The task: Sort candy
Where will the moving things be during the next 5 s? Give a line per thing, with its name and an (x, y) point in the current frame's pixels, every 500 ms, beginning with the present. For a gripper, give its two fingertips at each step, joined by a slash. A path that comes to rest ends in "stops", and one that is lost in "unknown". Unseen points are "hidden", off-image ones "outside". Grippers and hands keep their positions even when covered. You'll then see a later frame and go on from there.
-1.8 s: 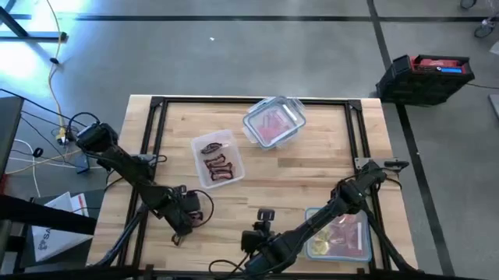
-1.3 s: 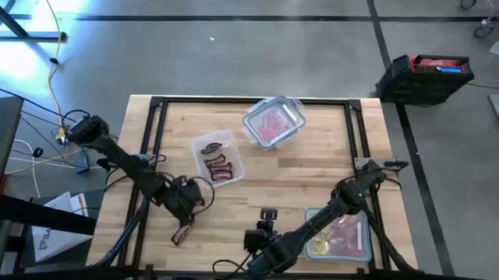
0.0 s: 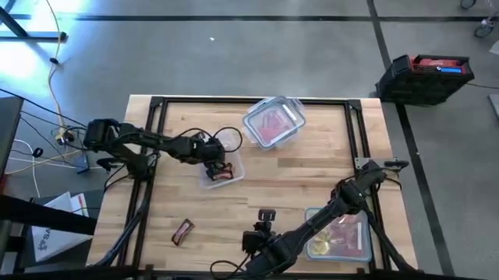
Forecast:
brown wrapped candy bar: (182, 232) (182, 232) (182, 232) (182, 232) (182, 232) hidden hidden hidden hidden hidden (226, 151)
left gripper: (219, 157)/(213, 162) (212, 170)/(202, 182) (197, 198)/(183, 212) (189, 223)/(175, 237) (189, 227)/(178, 237) (188, 224)/(182, 230) (199, 201)/(193, 207) (210, 178)/(204, 184) (225, 158)/(219, 161) (226, 151)/(223, 159) (218, 150)/(219, 164)
right gripper: (264, 231)/(259, 255) (264, 231)/(259, 255) (263, 230)/(258, 254) (261, 228)/(257, 252) (261, 227)/(257, 251) (261, 227)/(256, 251) (260, 227)/(256, 251) (260, 226)/(255, 250) (259, 227)/(254, 251) (258, 221)/(252, 245) (258, 199)/(250, 223)

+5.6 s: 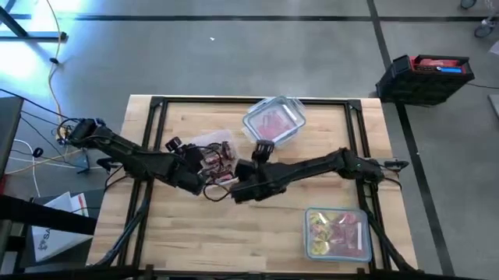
clear lid with blue rim: (274, 122) (274, 122) (274, 122) (274, 122) (274, 122) (274, 122) (267, 122) (244, 136) (222, 160) (217, 158) (215, 154)
left gripper: (207, 156)/(205, 162) (208, 161)/(206, 166) (207, 165)/(204, 169) (198, 164)/(196, 169) (190, 165)/(187, 170) (189, 167)/(186, 172) (190, 169)/(187, 174) (194, 166)/(191, 171) (193, 159)/(192, 164) (192, 158)/(190, 163) (190, 162)/(188, 167)
right gripper: (257, 162)/(249, 186) (265, 151)/(254, 173) (266, 146)/(253, 165) (261, 145)/(251, 162) (261, 142)/(254, 156) (260, 141)/(256, 149) (256, 141)/(252, 145) (241, 154)/(239, 158) (226, 180)/(226, 184) (222, 177)/(223, 182) (220, 173)/(221, 178)

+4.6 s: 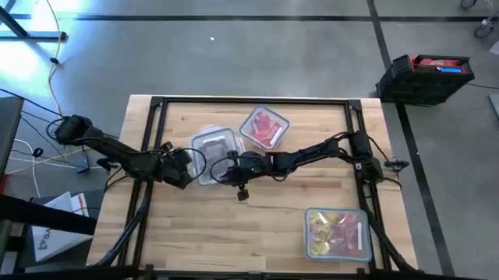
brown wrapped candy bar: (213, 158) (212, 155) (210, 153) (209, 150) (209, 150) (209, 150) (207, 152) (208, 158) (215, 163) (220, 163) (221, 168)
brown wrapped candy bar: (224, 149) (223, 146) (223, 144) (222, 142) (222, 142) (222, 142) (221, 144) (221, 149) (226, 154) (231, 155) (232, 160)
clear rectangular plastic container: (217, 157) (215, 155) (214, 152) (213, 150) (213, 150) (213, 150) (211, 152) (212, 158) (219, 164) (223, 164) (225, 169)
clear lid with blue rim: (216, 156) (215, 154) (213, 151) (212, 149) (212, 149) (212, 149) (210, 151) (211, 157) (218, 164) (223, 163) (225, 168)
left gripper: (192, 158)/(190, 163) (189, 163)/(188, 167) (187, 168)/(186, 172) (185, 173)/(183, 177) (189, 169)/(187, 173) (189, 162)/(188, 166) (189, 161)/(187, 166) (191, 165)/(189, 169) (192, 169)/(190, 174) (191, 167)/(190, 171) (198, 165)/(196, 170)
right gripper: (221, 175)/(222, 180) (219, 172)/(220, 177) (217, 170)/(218, 174) (215, 167)/(216, 172) (212, 171)/(212, 184) (236, 148)/(236, 160) (234, 150)/(234, 162) (237, 155)/(237, 167) (245, 163)/(245, 175) (247, 166)/(248, 178) (246, 170)/(247, 181)

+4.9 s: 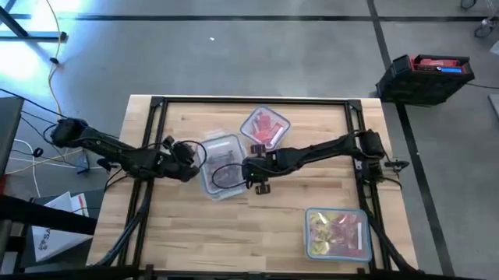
brown wrapped candy bar: (221, 165) (225, 180) (225, 181) (230, 182) (234, 183) (235, 184) (236, 185) (235, 185) (228, 184) (232, 188) (235, 187)
brown wrapped candy bar: (232, 158) (235, 170) (237, 172) (236, 172) (236, 173) (237, 174) (238, 175) (236, 175) (229, 174) (232, 178) (233, 177)
clear rectangular plastic container: (224, 166) (228, 181) (228, 183) (234, 184) (238, 185) (240, 185) (241, 186) (239, 186) (233, 186) (236, 190) (239, 187)
clear lid with blue rim: (224, 165) (228, 181) (228, 183) (234, 184) (238, 185) (240, 185) (241, 186) (239, 186) (233, 186) (236, 190) (239, 187)
left gripper: (198, 164)/(196, 169) (197, 169)/(196, 173) (199, 162)/(197, 167) (201, 171)/(200, 176) (202, 179)/(202, 184) (205, 178)/(205, 184) (207, 174)/(207, 180) (205, 162)/(204, 166) (203, 171)/(202, 175) (207, 173)/(206, 177) (210, 180)/(208, 184)
right gripper: (245, 166)/(246, 178) (249, 183)/(251, 194) (252, 190)/(252, 200) (258, 190)/(256, 200) (264, 188)/(262, 198) (266, 186)/(264, 196) (268, 185)/(265, 195) (264, 188)/(261, 198) (259, 188)/(256, 198) (261, 198)/(259, 208) (259, 197)/(257, 207)

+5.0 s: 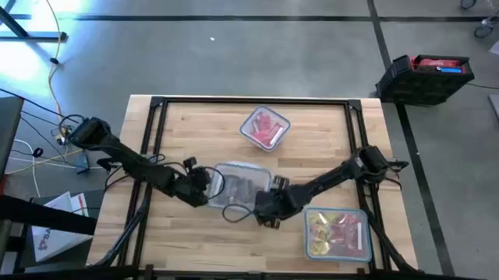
left gripper: (210, 180)/(208, 184) (204, 189)/(202, 194) (201, 187)/(200, 192) (204, 189)/(204, 193) (208, 190)/(208, 195) (211, 191)/(210, 196) (209, 190)/(208, 195) (211, 190)/(210, 195) (214, 190)/(214, 195) stops
right gripper: (259, 197)/(257, 207) (256, 190)/(254, 200) (246, 189)/(245, 199) (229, 182)/(227, 189) (222, 182)/(221, 190) (218, 182)/(217, 190) (218, 182)/(217, 190) (236, 179)/(235, 187) (259, 174)/(257, 183) (276, 171)/(274, 179) (272, 170)/(271, 177)

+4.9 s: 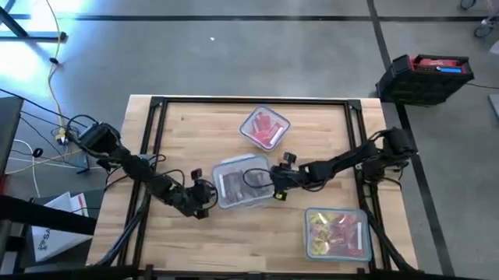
brown wrapped candy bar: (241, 184) (246, 195) (247, 198) (245, 199) (243, 200) (239, 200) (235, 201) (229, 205) stops
brown wrapped candy bar: (235, 177) (237, 192) (238, 194) (236, 198) (234, 203) (230, 205) (226, 206) (220, 207) stops
clear rectangular plastic container: (245, 182) (249, 194) (250, 196) (248, 196) (245, 197) (240, 197) (235, 198) (230, 201) stops
clear lid with blue rim: (245, 182) (249, 194) (250, 196) (248, 196) (245, 197) (240, 197) (235, 198) (230, 202) stops
left gripper: (216, 190)/(215, 194) (216, 199)/(215, 204) (220, 176)/(219, 180) (221, 180)/(220, 185) (221, 194)/(221, 198) (218, 196)/(217, 201) (215, 197)/(214, 202) (213, 193)/(212, 198) (207, 184)/(207, 188) (206, 186)/(206, 191) (205, 189)/(204, 193)
right gripper: (271, 170)/(270, 177) (277, 170)/(275, 178) (274, 195)/(273, 202) (268, 197)/(267, 204) (261, 191)/(260, 198) (261, 186)/(260, 193) (261, 182)/(259, 190) (259, 183)/(258, 191) (258, 197)/(256, 204) (255, 195)/(254, 203) (252, 194)/(251, 202)

